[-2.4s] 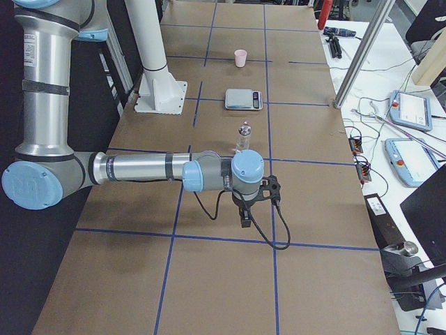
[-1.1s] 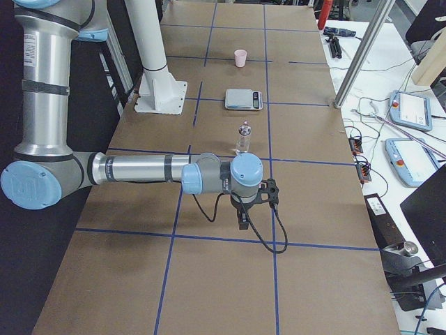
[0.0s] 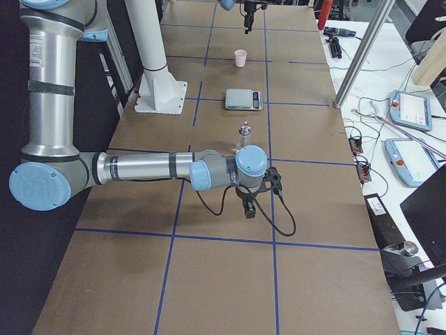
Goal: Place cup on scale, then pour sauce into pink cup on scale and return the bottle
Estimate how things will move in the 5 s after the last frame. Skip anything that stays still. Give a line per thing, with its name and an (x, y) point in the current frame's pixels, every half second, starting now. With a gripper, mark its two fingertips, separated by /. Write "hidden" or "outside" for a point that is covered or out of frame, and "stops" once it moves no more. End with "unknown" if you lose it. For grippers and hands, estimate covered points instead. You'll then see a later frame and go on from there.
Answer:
pink cup: (240, 58) (240, 58) (240, 58) (240, 58) (243, 62) (246, 67) (245, 75) (243, 84) (241, 89) stops
robot's left gripper: (249, 32)/(246, 35) (245, 44)/(243, 48) (244, 48)/(241, 53) (242, 53)/(240, 58) (242, 57)/(242, 58) (249, 63)/(249, 63) (242, 76)/(242, 77) (240, 84)/(240, 85) (242, 87)/(242, 87) stops
robot's right gripper: (242, 190)/(247, 213) (241, 186)/(248, 208) (240, 185)/(247, 206) (240, 185)/(247, 206) (240, 185)/(246, 206) (240, 185)/(246, 206) (239, 185)/(246, 206) (238, 184)/(245, 205) (238, 184)/(245, 205) (238, 183)/(246, 204) (237, 179)/(245, 200)

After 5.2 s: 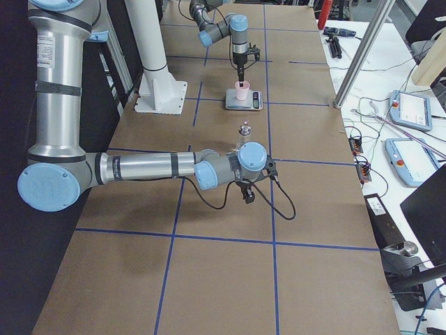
robot's left gripper: (241, 83)/(242, 87) (242, 66)/(243, 69) (248, 58)/(248, 61) (257, 48)/(257, 51) (261, 33)/(260, 38) (261, 26)/(258, 31) stops
robot's right gripper: (237, 176)/(245, 197) (236, 164)/(243, 185) (228, 142)/(232, 161) (222, 134)/(224, 151) (221, 131)/(222, 146) (230, 133)/(229, 148) (234, 138)/(233, 153) (239, 138)/(237, 152) (240, 140)/(239, 153) (243, 136)/(242, 149) (247, 135)/(246, 149)

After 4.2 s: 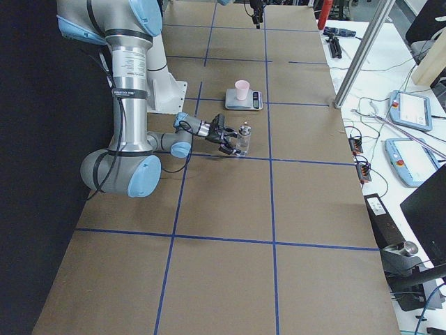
clear glass sauce bottle: (243, 140) (243, 140) (243, 140) (243, 140) (243, 132) (244, 124) (244, 113) (245, 100) (244, 94) stops
robot's right gripper: (241, 139)/(241, 152) (244, 135)/(244, 148) (248, 137)/(247, 151) (248, 140)/(247, 153) (249, 140)/(248, 150) (249, 129)/(250, 138) (250, 116)/(251, 123) (251, 101)/(252, 107) (250, 97)/(252, 99) (247, 101)/(251, 97) (245, 102)/(250, 94)

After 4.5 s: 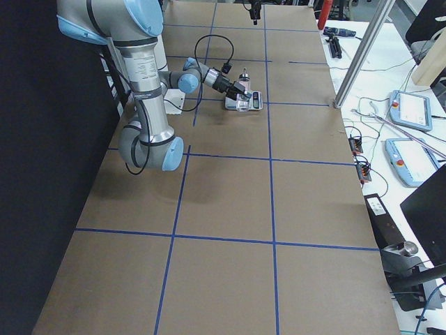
clear glass sauce bottle: (243, 93) (244, 93) (245, 94) (245, 95) (248, 93) (251, 91) (252, 86) (252, 82) (253, 81) (252, 81) (250, 86)
robot's right gripper: (247, 101)/(251, 97) (245, 102)/(250, 94) (246, 104)/(251, 95) (249, 104)/(254, 95) (251, 102)/(257, 91) (254, 100)/(259, 88) (256, 95)/(261, 82) (256, 91)/(261, 78) stops

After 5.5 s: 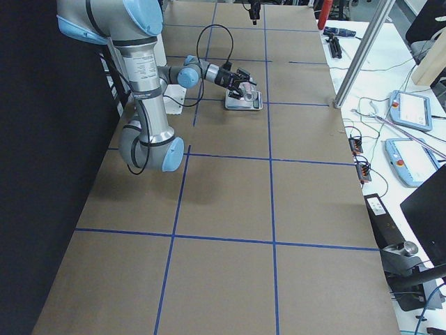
clear glass sauce bottle: (248, 91) (245, 93) (242, 96) (241, 102) (242, 112) (242, 125) (242, 137) (241, 141) stops
robot's right gripper: (252, 97)/(257, 85) (247, 99)/(250, 93) (245, 99)/(247, 99) (244, 110)/(246, 114) (248, 115)/(247, 123) (249, 131)/(247, 140) (249, 139)/(247, 149) (248, 143)/(247, 153) (248, 145)/(246, 154) (248, 146)/(246, 157) (247, 143)/(244, 158)

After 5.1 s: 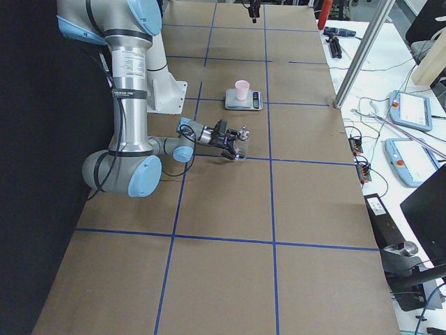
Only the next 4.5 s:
robot's left gripper: (257, 18)/(254, 24) (257, 18)/(254, 24) (257, 18)/(254, 23) (256, 19)/(253, 24) (256, 21)/(253, 26) (258, 19)/(255, 24) (266, 3)/(263, 7) outside outside/(268, 3) outside/(264, 4)
robot's right gripper: (247, 142)/(244, 157) (241, 140)/(239, 155) (232, 143)/(231, 158) (225, 159)/(224, 176) (225, 172)/(226, 189) (243, 189)/(245, 207) (264, 203)/(270, 225) (264, 210)/(273, 234) (255, 214)/(263, 239) (250, 213)/(257, 238)

